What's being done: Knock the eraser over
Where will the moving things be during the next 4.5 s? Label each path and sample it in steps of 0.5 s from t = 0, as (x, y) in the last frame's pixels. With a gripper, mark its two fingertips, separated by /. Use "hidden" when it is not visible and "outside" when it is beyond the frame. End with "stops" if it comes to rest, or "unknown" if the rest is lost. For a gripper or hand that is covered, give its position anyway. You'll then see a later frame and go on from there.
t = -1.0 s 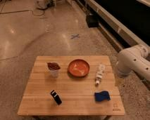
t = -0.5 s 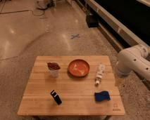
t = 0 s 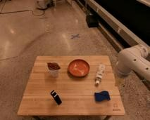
robot's right gripper: (115, 85)/(111, 71) (115, 85)/(111, 71) (115, 85)/(111, 71) (114, 85)/(111, 71) (102, 84)/(98, 71) (89, 86)/(83, 73) (79, 87)/(73, 74) (73, 89)/(66, 77) (66, 91)/(59, 80) (60, 94)/(52, 82)

